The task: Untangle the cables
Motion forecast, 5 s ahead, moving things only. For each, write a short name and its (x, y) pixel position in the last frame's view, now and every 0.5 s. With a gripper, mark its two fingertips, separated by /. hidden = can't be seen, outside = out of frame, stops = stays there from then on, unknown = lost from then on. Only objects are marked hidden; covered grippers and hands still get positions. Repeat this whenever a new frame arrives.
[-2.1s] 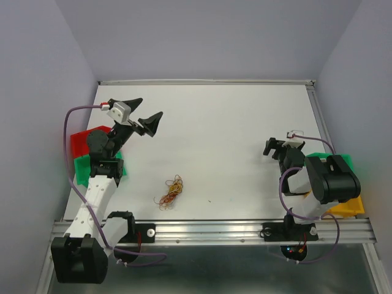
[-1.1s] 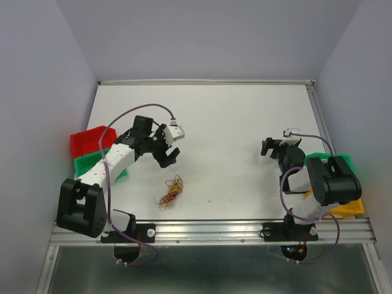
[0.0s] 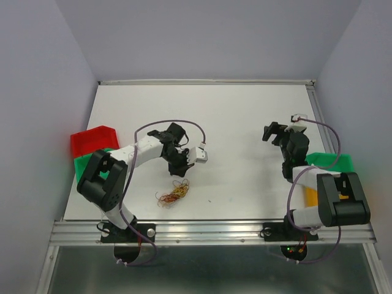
tangle of yellow wires: (175, 194) (175, 194) (175, 194) (174, 194) (181, 184) (200, 164) (215, 156) (217, 158) (218, 159) (218, 158) (216, 143)
thin red wire: (171, 197) (171, 197) (171, 197) (170, 196) (177, 186) (196, 166) (211, 159) (213, 161) (214, 163) (214, 161) (215, 146)
thin dark brown wire: (174, 194) (174, 194) (174, 194) (172, 194) (180, 184) (198, 164) (213, 157) (216, 158) (217, 160) (218, 159) (222, 144)
robot's left gripper: (184, 176)/(184, 176) (208, 143)/(208, 143) (181, 156)/(184, 174) (184, 186)/(184, 202) (188, 189)/(188, 189) (213, 163)/(213, 163) (217, 143)/(223, 154) (203, 134)/(211, 146) (209, 153)/(214, 163) (215, 160)/(215, 160) (209, 141)/(209, 141)
robot's right gripper: (265, 126)/(283, 128) (236, 137)/(247, 137) (237, 136)/(251, 134) (240, 139)/(255, 140) (255, 137)/(272, 139) (265, 138)/(283, 142) (256, 144)/(272, 149) (235, 150)/(246, 149) (224, 150)/(234, 150) (225, 150)/(225, 150) (252, 142)/(252, 142)

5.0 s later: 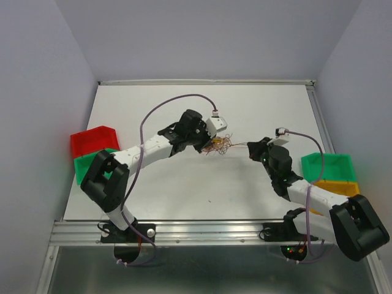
tangle of yellow wires: (217, 144) (207, 127) (218, 147) (222, 153) (222, 157) (224, 162) (225, 157) (224, 156) (233, 145) (228, 146) (218, 155)
thin red wire: (216, 147) (204, 130) (215, 150) (218, 156) (218, 160) (221, 167) (224, 162) (222, 160) (232, 148) (227, 150) (216, 159)
thin dark brown wire: (222, 145) (224, 133) (218, 151) (221, 156) (221, 160) (222, 168) (224, 163) (222, 162) (231, 150) (226, 151) (216, 160)
robot's left gripper: (210, 143)/(210, 143) (196, 127)/(196, 127) (209, 146)/(209, 146) (213, 151)/(213, 151) (214, 154)/(215, 155) (217, 159)/(219, 167) (216, 147)/(219, 159) (221, 149)/(221, 149) (208, 133)/(208, 133) (204, 129)/(213, 145) (212, 139)/(217, 156)
robot's right gripper: (250, 142)/(250, 142) (255, 138)/(266, 141) (224, 157)/(233, 148) (219, 164)/(224, 160) (220, 167)/(227, 160) (224, 160)/(224, 160) (226, 156)/(226, 156) (223, 156)/(223, 156) (238, 142)/(238, 142) (231, 146)/(231, 146) (215, 157)/(215, 157)

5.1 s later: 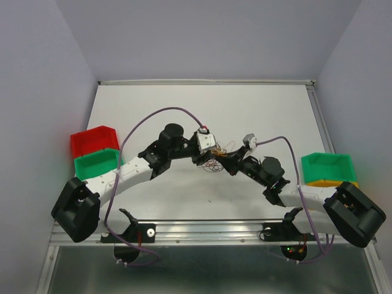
tangle of yellow wires: (216, 157) (216, 156) (223, 150) (212, 144) (194, 127) (187, 125) (206, 148) (209, 155) (197, 132) (176, 106) (176, 110)
thin red wire: (214, 161) (214, 160) (221, 154) (214, 149) (196, 131) (188, 129) (206, 153) (207, 160) (197, 139) (183, 115) (189, 121)
thin dark brown wire: (214, 162) (215, 161) (221, 154) (207, 150) (193, 129) (185, 128) (206, 150) (209, 156) (199, 133) (179, 105) (179, 109)
robot's left gripper: (214, 143)/(217, 155) (216, 153)/(216, 153) (219, 153)/(219, 153) (203, 144)/(203, 144) (184, 117)/(184, 117) (180, 115)/(180, 115) (202, 137)/(202, 137) (208, 146)/(208, 146) (192, 104)/(192, 104) (141, 49)/(141, 49) (140, 59)/(140, 59)
robot's right gripper: (214, 157)/(214, 157) (215, 152)/(217, 151) (224, 146)/(227, 145) (256, 140)/(256, 140) (273, 145)/(273, 145) (253, 145)/(268, 146) (211, 164)/(222, 153) (199, 161)/(205, 154) (204, 141)/(205, 140) (216, 139)/(219, 138) (258, 141)/(258, 141)

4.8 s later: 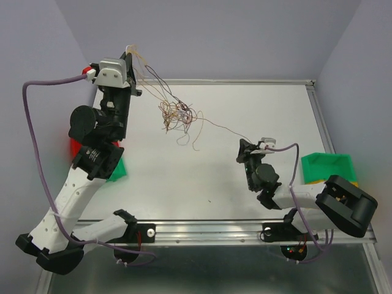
tangle of yellow wires: (171, 107) (183, 115) (200, 141) (213, 151) (214, 143) (214, 135) (202, 127) (95, 119) (117, 119) (139, 119) (161, 119)
thin red wire: (187, 119) (192, 124) (202, 151) (215, 162) (229, 154) (243, 146) (238, 142) (292, 153) (278, 151) (265, 150) (252, 149)
thin dark brown wire: (175, 106) (184, 114) (201, 145) (216, 157) (221, 148) (227, 140) (216, 132) (195, 135) (190, 142) (185, 149) (181, 156)
robot's left gripper: (129, 52)/(129, 52) (158, 75)/(158, 75) (203, 109)/(203, 109) (217, 129)/(217, 129) (167, 101)/(167, 101) (161, 107)/(161, 107) (147, 100)/(147, 100) (81, 91)/(81, 91) (108, 87)/(108, 87) (150, 94)/(150, 94) (150, 82)/(150, 82)
robot's right gripper: (242, 138)/(242, 138) (261, 143)/(275, 146) (216, 160)/(231, 150) (215, 168)/(216, 167) (248, 138)/(248, 138) (262, 151)/(262, 151) (265, 151)/(265, 151) (289, 153)/(291, 154) (265, 150)/(280, 154) (229, 161)/(246, 153) (193, 162)/(204, 146)

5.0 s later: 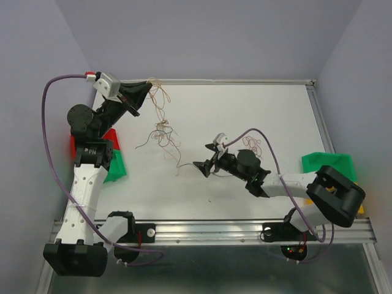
tangle of yellow wires: (161, 119) (167, 115) (173, 111) (179, 111) (180, 116) (172, 113) (161, 125) (187, 132) (202, 146) (213, 160) (214, 161)
thin dark brown wire: (181, 156) (197, 147) (213, 137) (229, 135) (233, 139) (263, 134) (272, 146) (283, 140) stops
robot's left gripper: (150, 82)/(150, 82) (145, 70)/(145, 70) (117, 69)/(117, 69) (134, 83)/(134, 83) (134, 81)/(134, 81) (125, 82)/(125, 82) (130, 82)/(130, 82) (164, 93)/(164, 93) (197, 121)/(197, 121) (213, 132)/(213, 132) (211, 130)/(211, 130)
robot's right gripper: (193, 162)/(204, 146) (171, 146)/(175, 142) (221, 137)/(221, 137) (262, 140)/(262, 140) (265, 141)/(280, 147) (280, 145)/(291, 152) (270, 146)/(287, 154) (220, 158)/(236, 150) (201, 167)/(213, 154) (199, 167)/(209, 155) (204, 139)/(214, 128)

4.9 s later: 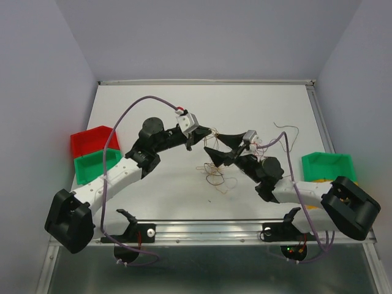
tangle of yellow wires: (215, 162) (211, 159) (210, 158) (211, 158) (213, 156) (216, 149) (214, 145) (216, 146) (216, 145) (215, 143) (214, 141)
robot's left gripper: (211, 131)/(211, 131) (209, 129)/(209, 129) (208, 127)/(208, 127) (208, 127)/(209, 130) (207, 123)/(214, 141) (212, 133)/(214, 139) (211, 131)/(215, 140) (215, 132)/(218, 140) (212, 126)/(217, 141) (215, 128)/(219, 140) (215, 130)/(215, 130)
robot's right gripper: (204, 145)/(214, 134) (202, 136)/(212, 125) (206, 137)/(214, 129) (209, 135)/(209, 135) (214, 132)/(214, 132) (214, 125)/(214, 125) (216, 121)/(216, 121) (215, 121)/(215, 121) (216, 121)/(216, 121) (214, 121)/(214, 121) (226, 118)/(226, 118)

